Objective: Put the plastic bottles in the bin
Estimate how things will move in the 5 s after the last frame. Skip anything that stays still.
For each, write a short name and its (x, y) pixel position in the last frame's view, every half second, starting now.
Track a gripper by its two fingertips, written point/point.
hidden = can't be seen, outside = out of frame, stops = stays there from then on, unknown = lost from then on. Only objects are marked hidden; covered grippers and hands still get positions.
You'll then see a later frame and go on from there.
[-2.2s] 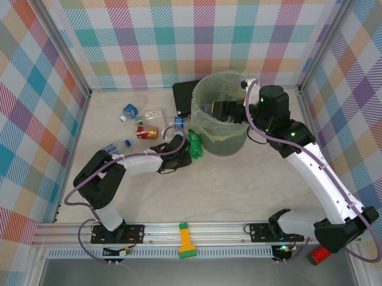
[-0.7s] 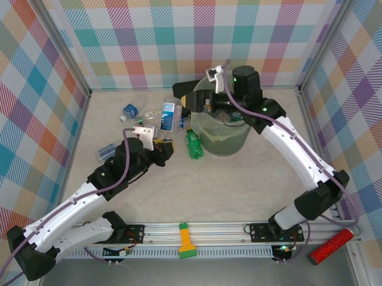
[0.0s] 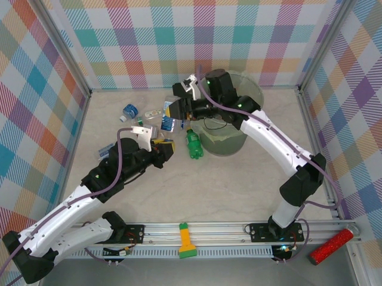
clear bottle with light blue label and blue cap: (170, 120) (171, 144) (181, 162) (190, 180) (196, 191) (197, 192) (196, 186) (193, 163) (191, 146) (190, 143) (191, 142)
robot's left gripper: (168, 142)/(173, 143) (159, 140)/(178, 145) (153, 149)/(174, 150) (164, 169)/(183, 172) (179, 182)/(197, 191) (183, 193)/(198, 203) (185, 196)/(193, 202) (183, 171)/(192, 176) (183, 155)/(192, 159) (182, 152)/(191, 157) (183, 150)/(192, 155)
robot's right gripper: (167, 113)/(174, 114) (170, 109)/(177, 109) (178, 106)/(190, 104) (186, 104)/(203, 101) (197, 106)/(215, 104) (201, 106)/(220, 103) (201, 107)/(220, 104) (200, 108)/(210, 107) (191, 113)/(196, 114) (192, 118)/(197, 118) (191, 125)/(193, 125)

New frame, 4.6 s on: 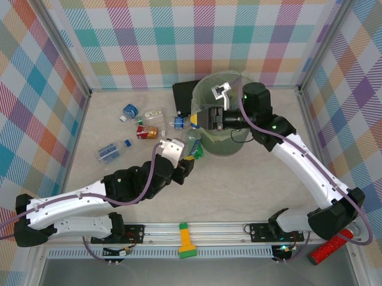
clear bottle with light blue label and blue cap: (190, 143) (191, 142) (198, 126) (221, 112) (230, 106) (215, 111) stops
robot's left gripper: (182, 151)/(191, 156) (183, 150)/(193, 155) (174, 145)/(197, 157) (161, 145)/(184, 154) (161, 146)/(185, 155) (160, 145)/(185, 154) (153, 144)/(178, 148) (153, 148)/(176, 146) (177, 152)/(194, 145) (186, 152)/(200, 145) (188, 150)/(197, 145)
robot's right gripper: (192, 119)/(197, 119) (191, 124)/(194, 124) (204, 105)/(207, 106) (235, 76)/(241, 76) (238, 86)/(244, 85) (233, 91)/(251, 89) (229, 92)/(253, 88) (228, 96)/(251, 93) (231, 100)/(253, 97) (229, 102)/(252, 99) (229, 103)/(251, 100)

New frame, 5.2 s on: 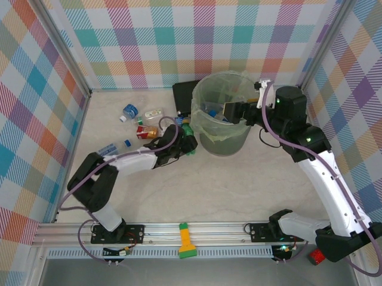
clear bottle with light blue label and blue cap: (217, 113) (217, 113) hidden hidden hidden (217, 113) (217, 113) (209, 107) stops
green bottle with yellow cap: (188, 138) (181, 122) (186, 126) (188, 129) (209, 116) (238, 99) (248, 100) (245, 113) (241, 115) (239, 117) hidden
robot's left gripper: (184, 146)/(193, 142) (176, 134)/(187, 134) (182, 137)/(193, 142) (182, 135)/(194, 140) (176, 133)/(197, 142) (171, 134)/(192, 142) (169, 135)/(190, 142) (168, 135)/(189, 142) (161, 136)/(184, 140) (132, 142)/(154, 135) (105, 149)/(121, 134)
robot's right gripper: (226, 105)/(246, 102) (209, 103)/(223, 101) (192, 104)/(199, 104) (189, 111)/(193, 110) (206, 98)/(211, 96) (245, 80)/(253, 79) (248, 83)/(255, 82) (239, 85)/(265, 81) (234, 89)/(260, 85) (222, 96)/(245, 92) (207, 107)/(229, 99)

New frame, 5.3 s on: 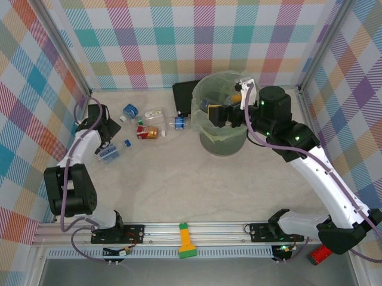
clear soda water bottle with blue cap: (113, 151) (113, 151) (113, 151) (113, 151) (113, 151) (113, 150) (113, 149) (135, 136) (157, 123) (169, 118) (175, 119)
robot's left gripper: (97, 146)/(111, 130) (96, 150)/(110, 135) (112, 163)/(126, 147) (113, 166)/(127, 151) (113, 157)/(123, 140) (114, 160)/(122, 144) (114, 157)/(121, 146) (122, 138)/(132, 131) (151, 130)/(165, 130) (162, 131)/(175, 135) (168, 133)/(180, 137)
robot's right gripper: (210, 107)/(231, 99) (210, 109)/(232, 101) (212, 112)/(233, 104) (213, 112)/(234, 103) (213, 112)/(234, 103) (212, 112)/(234, 103) (212, 112)/(233, 103) (209, 113)/(229, 105) (193, 108)/(207, 103) (177, 102)/(185, 101) (172, 103)/(179, 103)

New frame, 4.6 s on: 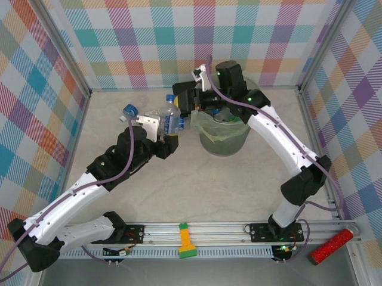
clear soda water bottle with blue cap: (170, 117) (176, 120) (177, 120) (193, 108) (232, 89) (243, 98) (242, 101) (241, 103) stops
robot's left gripper: (163, 132)/(176, 135) (169, 133)/(181, 138) (169, 134)/(183, 139) (157, 130)/(179, 138) (152, 135)/(173, 141) (151, 138)/(172, 143) (151, 137)/(172, 143) (151, 137)/(172, 142) (145, 140)/(168, 139) (133, 142)/(153, 134) (139, 126)/(157, 118)
robot's right gripper: (175, 103)/(183, 102) (172, 103)/(179, 103) (174, 104)/(178, 104) (195, 87)/(200, 87) (239, 69)/(246, 68) (244, 86)/(252, 85) (243, 93)/(250, 93) (241, 87)/(258, 86) (237, 84)/(262, 82) (222, 103)/(243, 99) (210, 119)/(229, 113)

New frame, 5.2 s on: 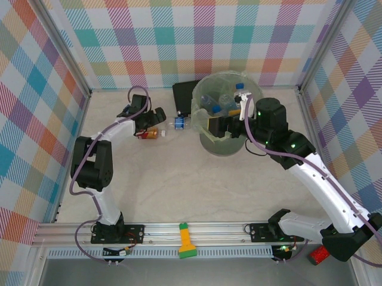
bottle with red and gold label: (150, 132) (151, 134) (154, 144) (156, 151) (156, 153) (158, 154) (160, 152) (169, 138) (176, 133) (185, 126) (198, 114)
robot's left gripper: (142, 124)/(160, 116) (145, 123)/(162, 116) (145, 135)/(162, 127) (146, 141)/(163, 133) (145, 149)/(163, 142) (148, 157)/(168, 155) (153, 162)/(164, 161) (160, 150)/(172, 151) (169, 139)/(181, 143) (171, 138)/(183, 144) (172, 137)/(184, 144)
robot's right gripper: (209, 120)/(228, 114) (208, 121)/(228, 115) (208, 121)/(227, 115) (207, 122)/(226, 117) (208, 123)/(227, 118) (208, 125)/(227, 120) (209, 124)/(228, 119) (203, 124)/(220, 119) (190, 115)/(198, 114) (182, 116)/(189, 116) (183, 117)/(186, 116)

